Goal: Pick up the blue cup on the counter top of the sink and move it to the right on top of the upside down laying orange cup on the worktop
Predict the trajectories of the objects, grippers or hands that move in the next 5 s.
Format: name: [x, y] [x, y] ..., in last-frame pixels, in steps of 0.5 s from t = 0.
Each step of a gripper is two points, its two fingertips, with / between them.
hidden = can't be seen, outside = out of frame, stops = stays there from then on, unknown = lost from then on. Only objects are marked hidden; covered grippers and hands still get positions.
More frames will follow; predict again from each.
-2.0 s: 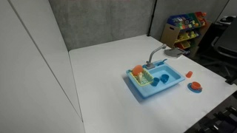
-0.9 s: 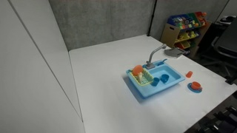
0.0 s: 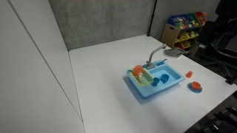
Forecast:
gripper: [221, 48]/[202, 54] [201, 51]/[184, 55] [190, 58]/[175, 61] [183, 64]/[170, 69] [181, 64]/[169, 70] [173, 67]/[162, 72] [171, 70]/[160, 75] [167, 76]/[157, 81] [163, 77]/[153, 82] [160, 77]/[150, 82] [159, 77]/[149, 82]

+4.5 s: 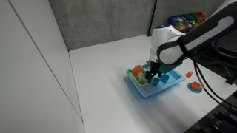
blue cup: [155, 82] [155, 82] [155, 82] [156, 81] [160, 75] [169, 66] [180, 63] [189, 60] [192, 58] [194, 55] [194, 56]
gripper: [159, 77]/[150, 82] [159, 77]/[150, 82] [160, 78]/[151, 83] [159, 80]/[153, 83] [162, 74]/[157, 76] [172, 65]/[167, 67] [183, 62]/[178, 64] [194, 60]/[188, 61] [198, 55]/[192, 56] stops

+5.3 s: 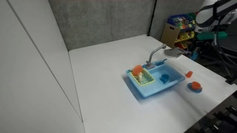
blue cup: [194, 56] [196, 57] [197, 60] [198, 62] [198, 64] [196, 65] [194, 66] [193, 67] [193, 68] stops
gripper: [198, 56]/[192, 56] [199, 58]/[193, 58] [200, 61]/[195, 61] [201, 63]/[195, 63] [201, 65]/[195, 64] [198, 66]/[192, 65] [196, 67]/[191, 66] [196, 68]/[191, 67] [196, 70]/[191, 69] stops

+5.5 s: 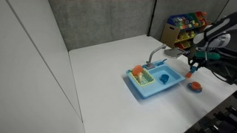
gripper: [196, 70]/[191, 70] [196, 70]/[191, 69] [196, 70]/[191, 69] [196, 70]/[191, 69] [196, 71]/[190, 70] [198, 70]/[188, 68] [199, 69]/[188, 67] [199, 63]/[187, 62] [199, 58]/[187, 58] [202, 53]/[189, 54] [209, 46]/[195, 48]

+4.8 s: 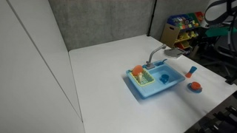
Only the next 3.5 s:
gripper: [206, 50]/[193, 51] [215, 39]/[201, 42] [220, 32]/[205, 35] [221, 29]/[209, 32] [219, 28]/[211, 30] [222, 24]/[212, 27] [222, 23]/[211, 25] [221, 24]/[210, 26]

